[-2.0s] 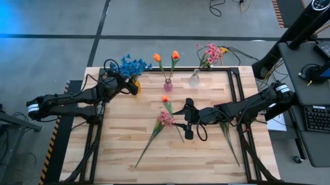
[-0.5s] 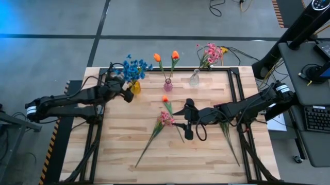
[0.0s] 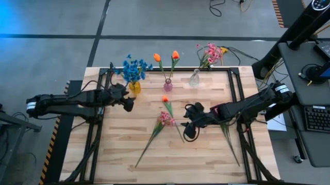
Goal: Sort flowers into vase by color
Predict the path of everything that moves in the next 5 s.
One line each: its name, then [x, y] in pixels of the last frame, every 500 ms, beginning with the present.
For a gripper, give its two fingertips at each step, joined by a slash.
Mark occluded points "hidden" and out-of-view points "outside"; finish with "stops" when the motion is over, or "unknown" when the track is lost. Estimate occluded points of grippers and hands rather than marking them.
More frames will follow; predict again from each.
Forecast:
robot's left gripper: [129, 93]/[135, 98] [134, 101]/[138, 108] [138, 103]/[140, 113] [138, 104]/[141, 114] [139, 105]/[141, 115] [142, 111]/[144, 120] [150, 132]/[153, 140] [151, 132]/[155, 141] [151, 133]/[154, 137] [150, 134]/[150, 134] [152, 135]/[152, 135]
robot's right gripper: [181, 124]/[183, 117] [193, 125]/[197, 120] [184, 130]/[187, 125] [178, 132]/[181, 127] [173, 130]/[176, 124] [173, 129]/[176, 123] [179, 128]/[181, 122] [183, 128]/[186, 121] [184, 129]/[186, 123] [185, 130]/[187, 123] [190, 129]/[192, 121]

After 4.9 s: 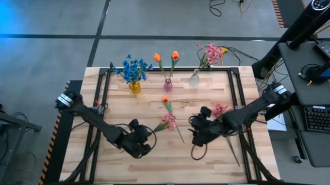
pink flower stem: [157, 129] [163, 137] [157, 135] [169, 134] [174, 135] [175, 134] [176, 132] [179, 124] [184, 92] [189, 60] [194, 49]
robot's left gripper: [151, 133]/[151, 133] [156, 137]/[156, 137] [157, 135]/[157, 135] [167, 134]/[167, 134] [171, 135]/[171, 135] [171, 134]/[171, 134] [171, 133]/[171, 135] [166, 125]/[166, 136] [148, 114]/[150, 124] [139, 110]/[141, 118] [138, 110]/[141, 118]
robot's right gripper: [189, 129]/[191, 122] [190, 132]/[191, 124] [185, 136]/[185, 127] [177, 137]/[177, 128] [171, 138]/[170, 126] [168, 137]/[168, 129] [168, 134]/[168, 132] [173, 122]/[173, 121] [184, 86]/[185, 85] [187, 63]/[188, 62] [193, 51]/[194, 50]

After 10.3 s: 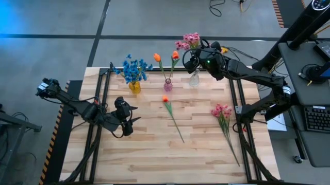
pink flower stem: [192, 51] [193, 52] [193, 53] [193, 54] [194, 54] [194, 55] [194, 55] [194, 56] [194, 57] stops
robot's right gripper: [191, 53]/[197, 48] [192, 53]/[198, 48] [192, 54]/[199, 49] [193, 53]/[197, 50] [196, 52]/[197, 51] [196, 52]/[197, 51] [196, 52]/[197, 52] [196, 53]/[197, 52] [196, 54]/[197, 53] [196, 56]/[197, 55] [196, 56]/[197, 56]

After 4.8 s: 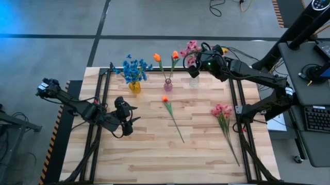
pink flower stem: [194, 59] [194, 60] [193, 60] [193, 62] [193, 63] [193, 63] [193, 63] stops

